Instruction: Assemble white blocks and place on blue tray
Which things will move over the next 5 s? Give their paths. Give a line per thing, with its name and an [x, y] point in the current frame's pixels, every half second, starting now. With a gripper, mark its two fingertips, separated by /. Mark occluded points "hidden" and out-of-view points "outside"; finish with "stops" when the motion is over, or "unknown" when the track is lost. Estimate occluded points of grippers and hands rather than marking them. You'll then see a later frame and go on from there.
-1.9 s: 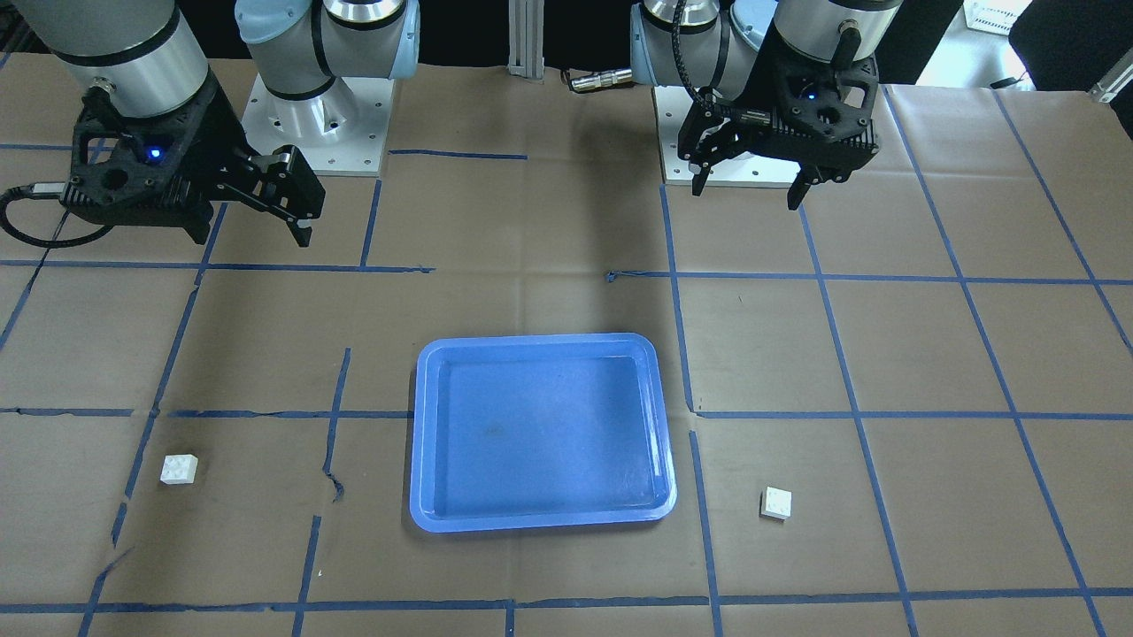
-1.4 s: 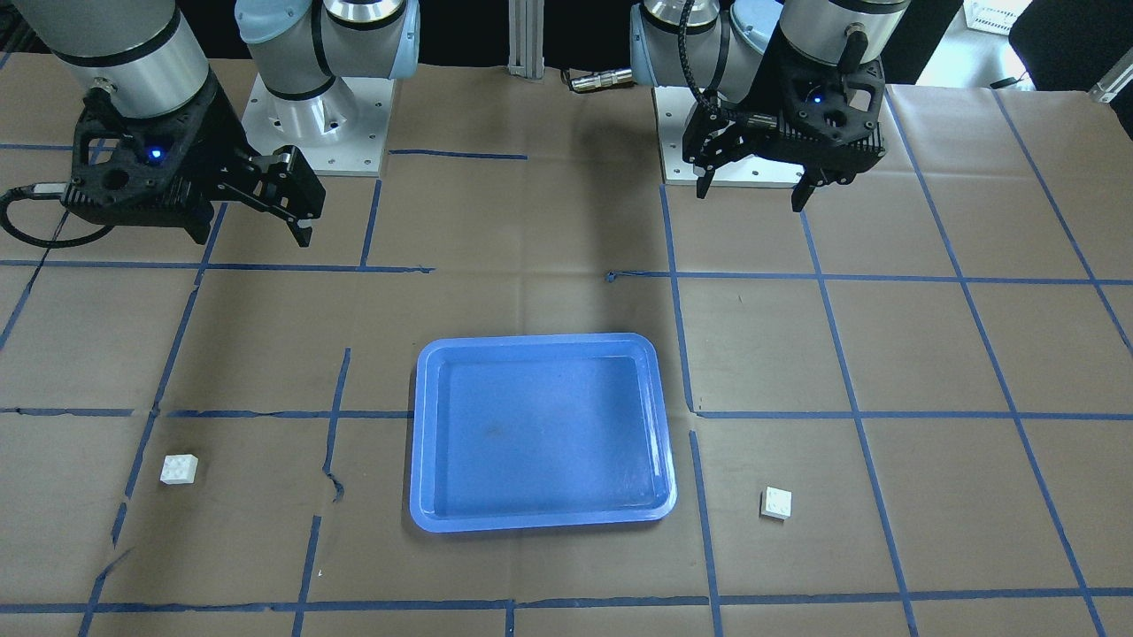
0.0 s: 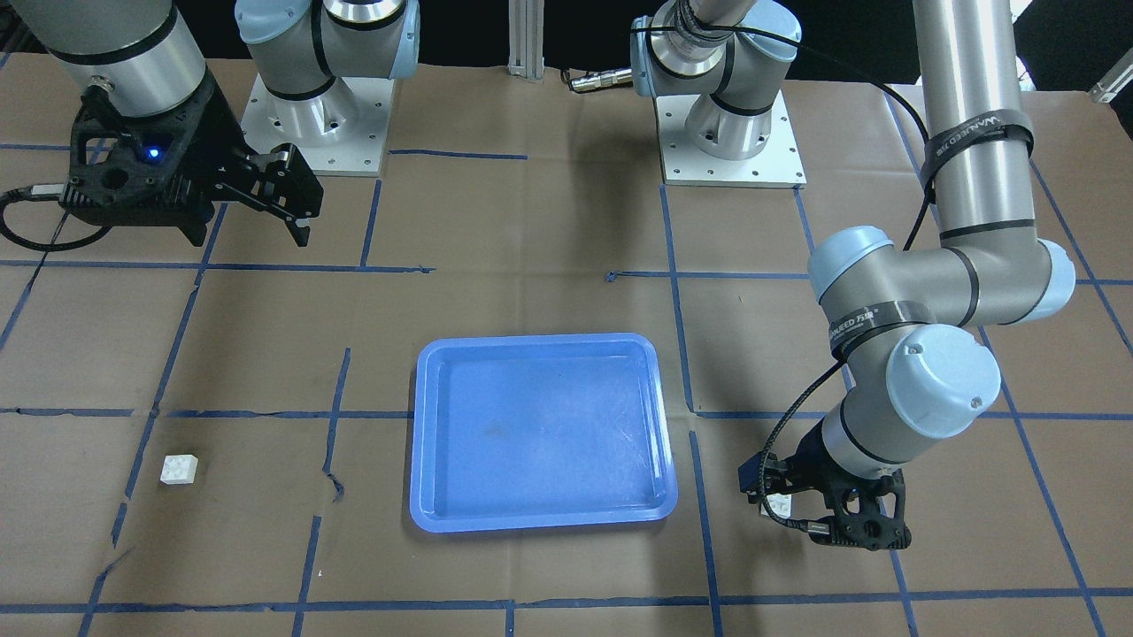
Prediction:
white block: [775, 503] [775, 503] [775, 503] [759, 498] [694, 473] [597, 434] [554, 416] stops
robot's left gripper: [824, 494]/[754, 489] [800, 506]/[736, 500] [789, 504]/[733, 498] [777, 503]/[746, 498] [695, 469]/[670, 459] [577, 428]/[563, 407] [554, 434]/[546, 412] [556, 432]/[548, 408] [566, 434]/[546, 377] [606, 389]/[563, 335] [664, 316]/[594, 278]
robot's right gripper: [302, 240]/[207, 239] [294, 230]/[197, 257] [233, 231]/[151, 290] [121, 250]/[76, 329] [96, 319]/[71, 398] [127, 407]/[105, 480] [156, 438]/[136, 507] [177, 436]/[161, 502] [183, 443]/[172, 494] [181, 458]/[174, 484] [164, 454]/[157, 481]

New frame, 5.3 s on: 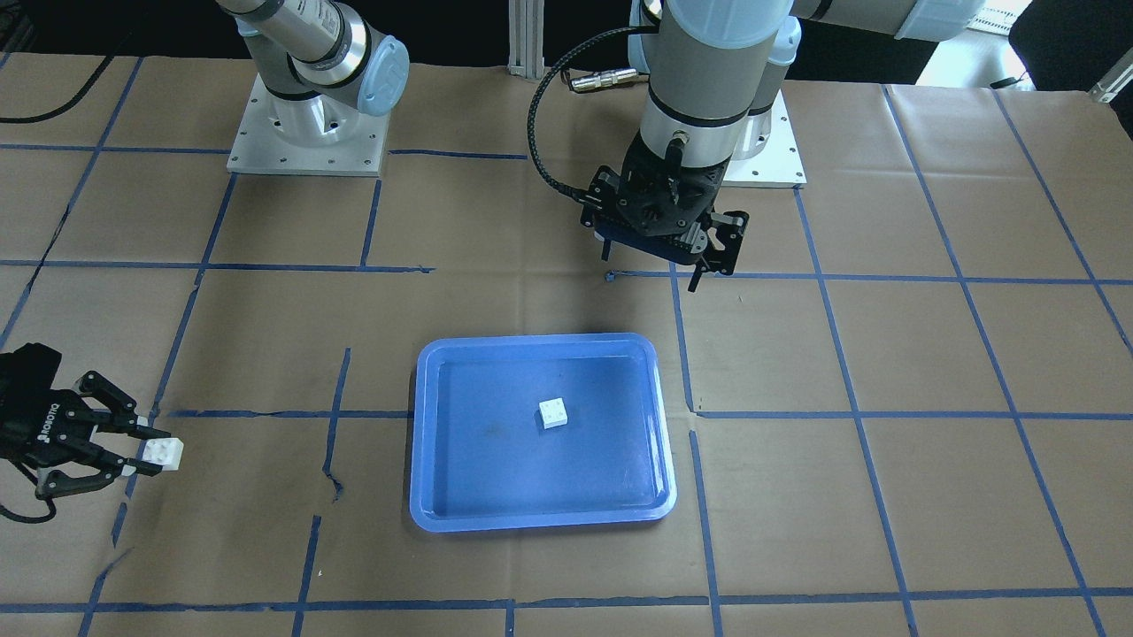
white block: [161, 453] [246, 428] [325, 420] [402, 422] [479, 424] [516, 422] [523, 418] stops
robot's left gripper: [688, 287]/[611, 258] [726, 273]/[644, 252] [753, 261]/[667, 245] [787, 248]/[700, 238] [808, 234]/[721, 226] [808, 230]/[721, 223] [807, 229]/[720, 222] [807, 228]/[720, 220] stops
robot's right gripper: [167, 443]/[159, 470] [260, 412]/[256, 439] [385, 405]/[383, 431] [482, 406]/[479, 430] [513, 413]/[511, 436] [519, 408]/[518, 431] [528, 402]/[528, 425] stops

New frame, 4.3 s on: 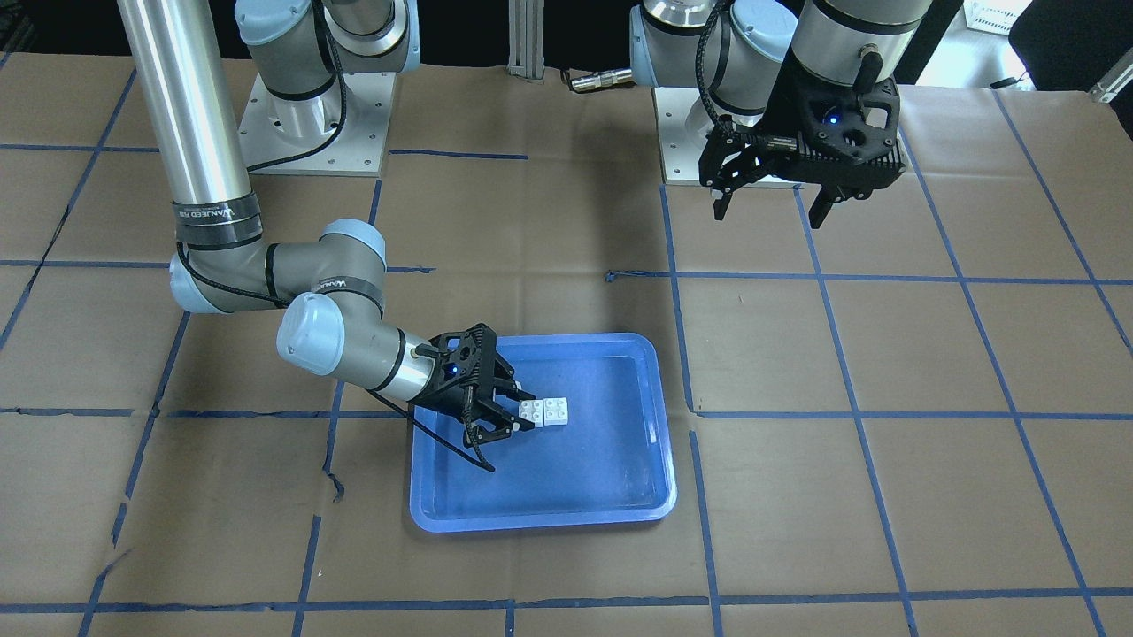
robot's right gripper: [533, 402]/[531, 425] [533, 402]/[532, 424] [533, 401]/[532, 424] [533, 398]/[532, 427] [533, 398]/[531, 428] [527, 391]/[520, 449] [498, 393]/[480, 457] [428, 361]/[395, 423] [362, 330]/[313, 390] [277, 312]/[198, 353] [277, 273]/[188, 275]

